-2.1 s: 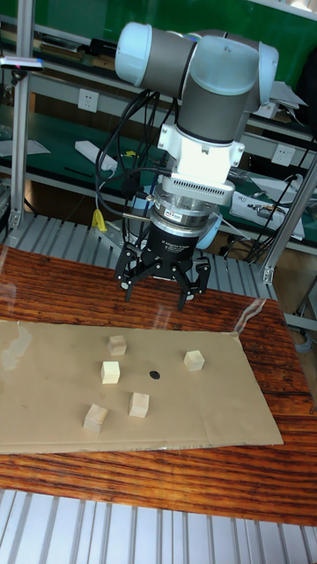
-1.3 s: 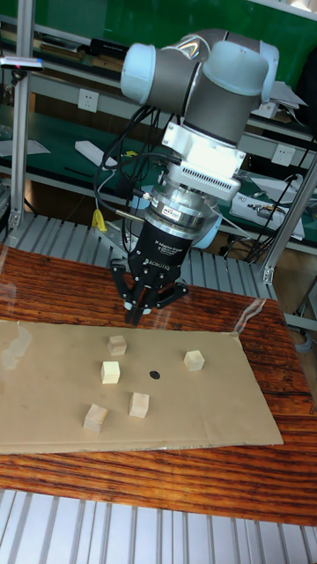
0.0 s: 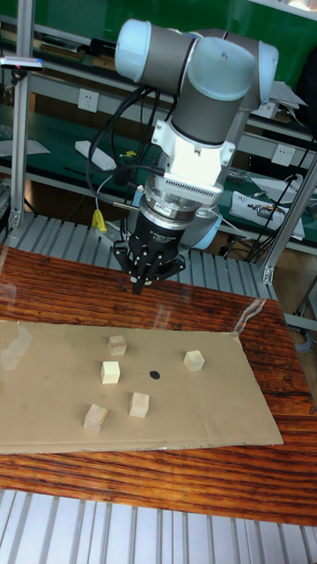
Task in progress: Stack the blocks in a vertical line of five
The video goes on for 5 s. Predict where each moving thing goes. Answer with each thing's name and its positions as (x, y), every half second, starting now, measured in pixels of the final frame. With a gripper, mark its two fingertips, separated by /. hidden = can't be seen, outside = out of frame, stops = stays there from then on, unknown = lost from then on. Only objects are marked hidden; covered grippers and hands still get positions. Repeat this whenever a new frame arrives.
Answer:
tan wooden block: (117, 345) (117, 345) (117, 345) (117, 345) (117, 345) (117, 345) (117, 345) (120, 343) (123, 341) (135, 351) (142, 362)
black two-finger gripper: (135, 293)/(139, 294) (130, 299)/(134, 300) (128, 305)/(138, 306) (122, 318)/(138, 319) (111, 328)/(134, 327) (111, 333)/(135, 331) (105, 340)/(131, 337) (111, 345)/(132, 343) (115, 349)/(133, 347) (126, 359)/(145, 359) (131, 368)/(151, 371)

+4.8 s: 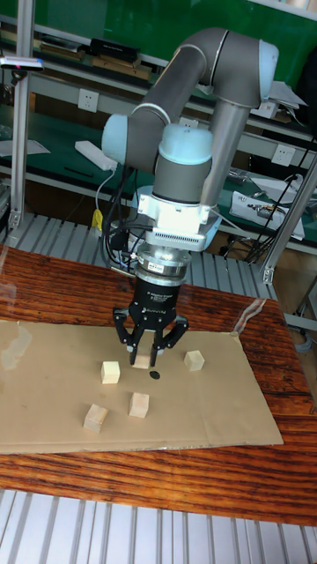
tan wooden block: (142, 358) (141, 369) (140, 379) (142, 387) (144, 396) (147, 398) (150, 399) (154, 399) stops
tan wooden block: (139, 405) (139, 405) (140, 405) (141, 407) (141, 408) (142, 409) (143, 410) stops
black two-finger gripper: (132, 364)/(152, 366) (129, 375)/(150, 378) (128, 384)/(150, 389) (130, 393)/(152, 398) (133, 402)/(154, 406) (137, 399)/(159, 403) (141, 393)/(164, 397) (146, 387)/(170, 391) (154, 385)/(172, 388) (163, 387)/(173, 388) (168, 390)/(172, 391)

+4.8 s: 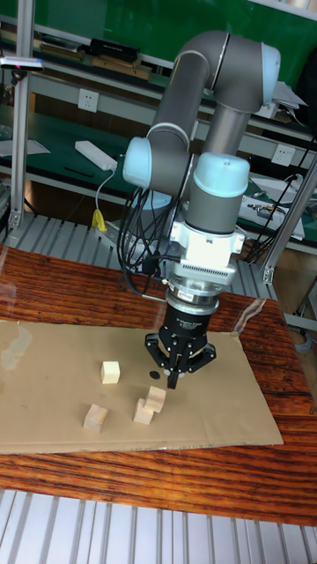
tan wooden block: (155, 399) (153, 400) (151, 400) (149, 400) (144, 401) (140, 402) (139, 402) (138, 402) (135, 401) (131, 404) (128, 405)
tan wooden block: (144, 412) (142, 412) (141, 413) (139, 413) (135, 414) (131, 415) stops
black two-finger gripper: (169, 388)/(173, 389) (167, 393)/(170, 394) (164, 399)/(167, 399) (161, 404)/(164, 405) (156, 407)/(160, 408) (152, 409)/(155, 410) (152, 409)/(156, 410) (151, 407)/(155, 408) (146, 401)/(150, 402) (146, 408)/(150, 409) (138, 415)/(143, 416)

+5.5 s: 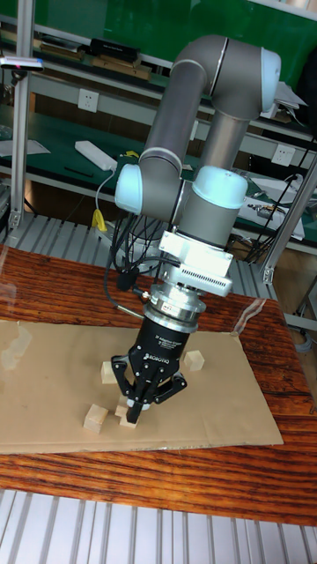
tan wooden block: (126, 405) (126, 405) (126, 405) (126, 405) (126, 405) (126, 405) (126, 405) (129, 404) (132, 402) (133, 403) (134, 404)
black two-finger gripper: (129, 422)/(134, 423) (130, 415)/(134, 416) (131, 407)/(135, 408) (122, 404)/(140, 408) (111, 403)/(145, 409) (100, 401)/(151, 411) (103, 404)/(147, 414) (111, 405)/(144, 412) (120, 405)/(142, 410) (121, 406)/(143, 411) (122, 407)/(144, 413)

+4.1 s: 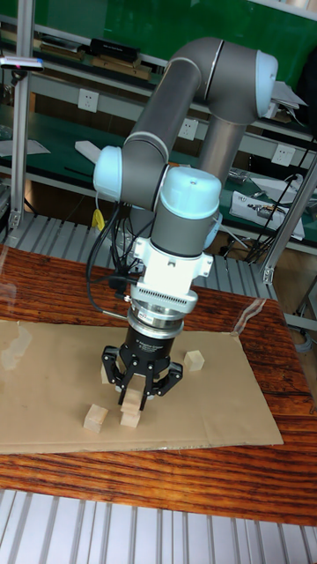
tan wooden block: (132, 402) (133, 403) (134, 404) (136, 405) (136, 406) (137, 406) (137, 407) (136, 407) (134, 407) stops
black two-finger gripper: (120, 405)/(142, 410) (121, 406)/(143, 412) (122, 407)/(144, 413) (124, 408)/(146, 414) (123, 408)/(147, 414) (122, 407)/(149, 413) (120, 406)/(150, 413) (121, 406)/(148, 411) (121, 405)/(146, 410) (118, 403)/(145, 409) (115, 392)/(141, 396)

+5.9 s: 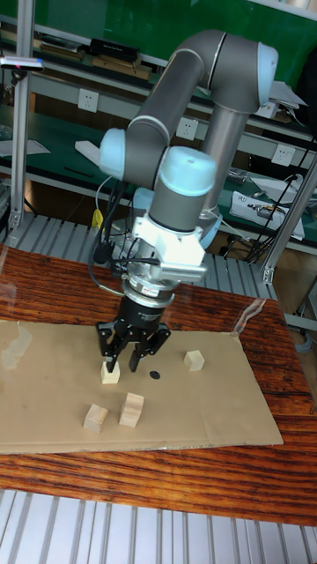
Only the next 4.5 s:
pale cream wooden block: (110, 372) (110, 371) (110, 370) (110, 369) (110, 369) (111, 369) (112, 368) (120, 364) (128, 360) (131, 359)
black two-finger gripper: (110, 372)/(133, 371) (106, 372)/(128, 371) (102, 373)/(123, 371) (100, 372)/(121, 369) (99, 368)/(121, 366) (100, 368)/(122, 366) (103, 369)/(125, 367) (110, 365)/(132, 364) (117, 361)/(139, 361) (120, 359)/(142, 360)

